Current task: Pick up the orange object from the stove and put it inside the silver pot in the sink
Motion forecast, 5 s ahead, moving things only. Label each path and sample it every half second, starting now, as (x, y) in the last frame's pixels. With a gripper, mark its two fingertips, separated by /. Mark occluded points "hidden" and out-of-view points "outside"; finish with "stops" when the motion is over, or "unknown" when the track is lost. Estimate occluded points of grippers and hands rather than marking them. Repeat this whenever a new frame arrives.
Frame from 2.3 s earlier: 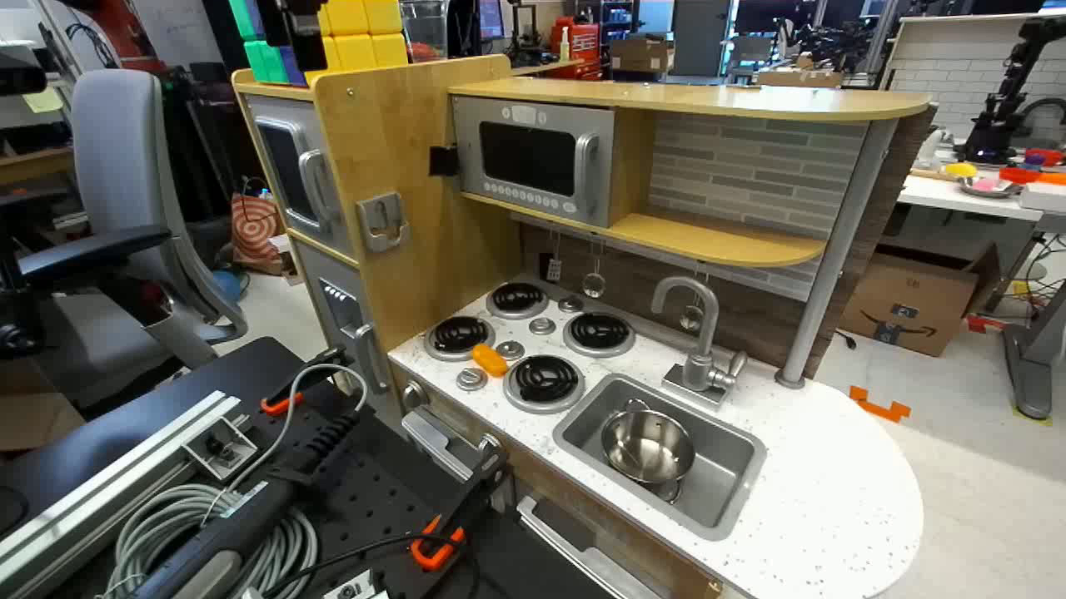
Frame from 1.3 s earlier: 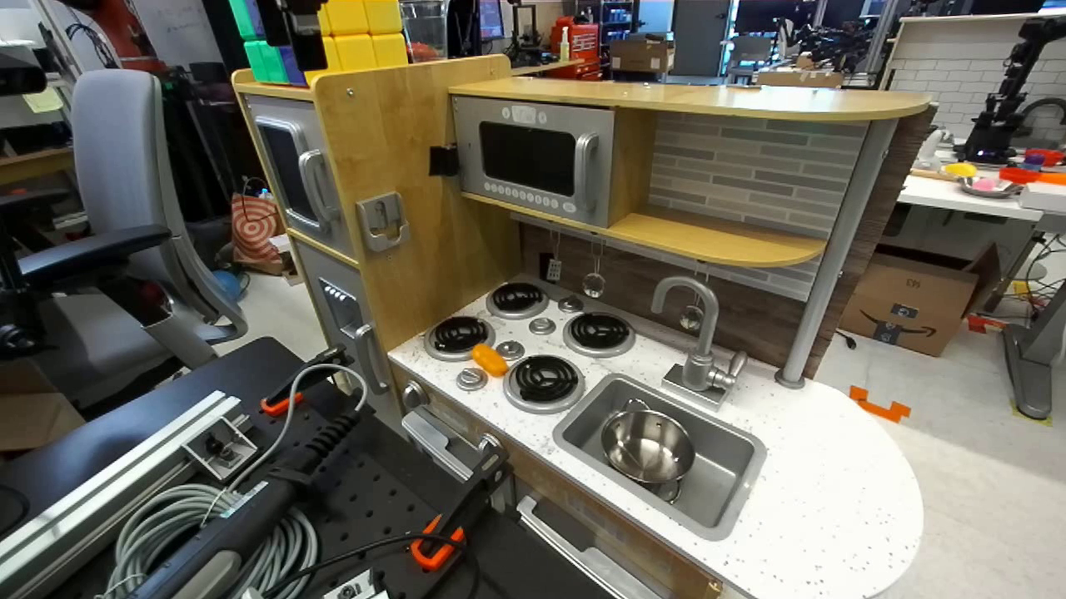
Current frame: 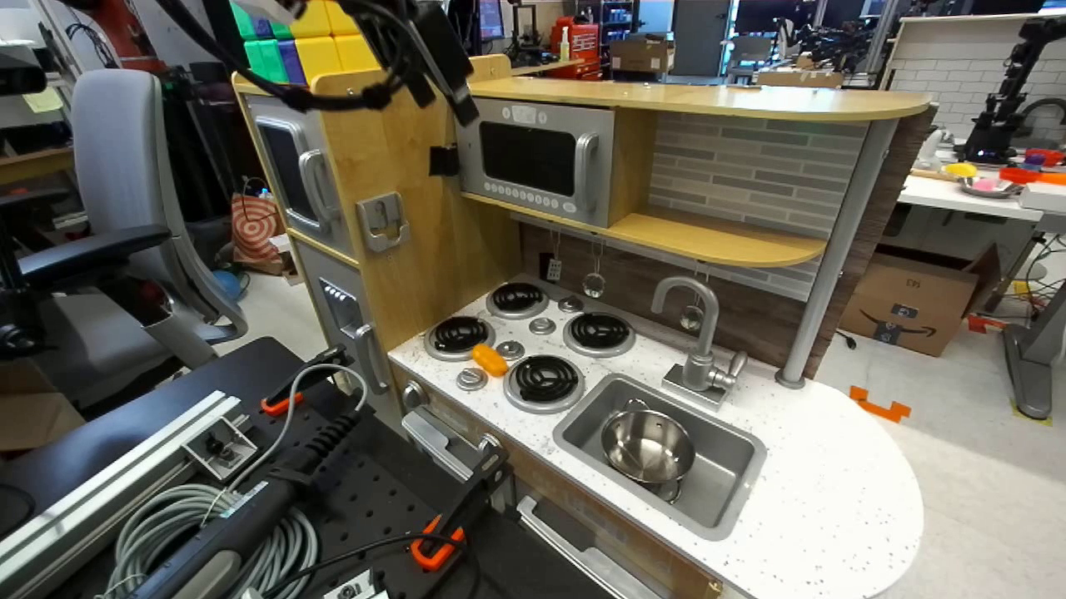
gripper: (462, 103)/(422, 89) (528, 217)/(492, 200) (522, 233)/(486, 216) (501, 260)/(478, 237) (496, 310)/(473, 287) (498, 343)/(473, 322) (501, 340)/(464, 324) (504, 338)/(453, 333) (523, 316)/(470, 325) (517, 326)/(463, 333) (514, 308)/(462, 323)

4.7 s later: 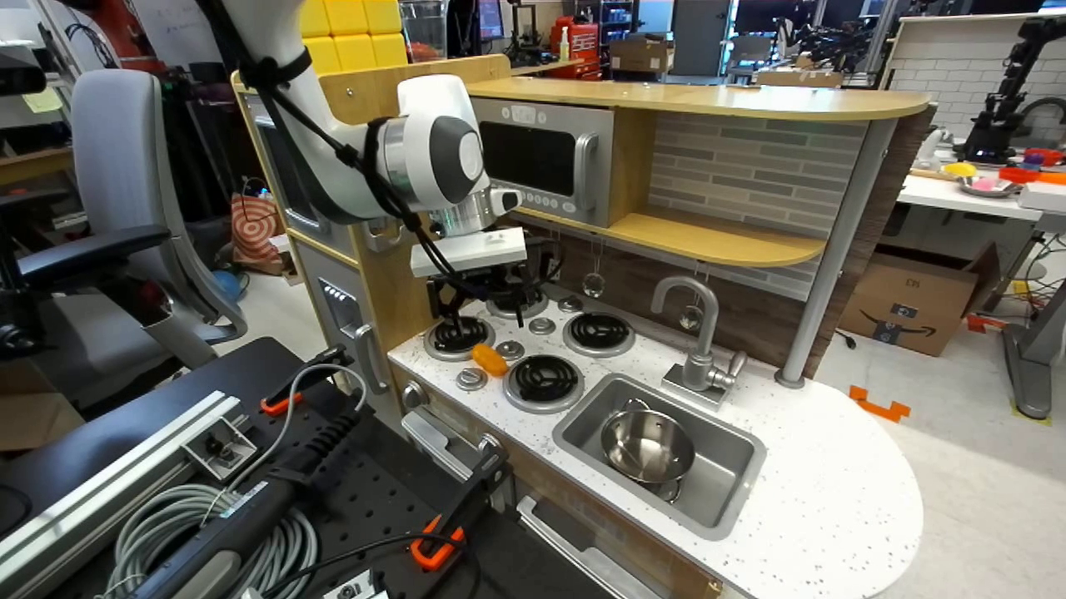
orange toy food: (490, 359) (490, 359) (490, 359) (490, 359) (490, 359) (491, 359) (498, 359) (507, 358) (595, 401) (640, 440) hidden
gripper: (519, 323)/(465, 334) (507, 309)/(456, 323) (503, 312)/(454, 327) (497, 344)/(454, 368) (509, 334)/(469, 359) (512, 354)/(478, 373) (504, 358)/(483, 367) (519, 359)/(505, 362) (608, 396)/(591, 397) (658, 435)/(639, 431) (647, 454)/(633, 445)

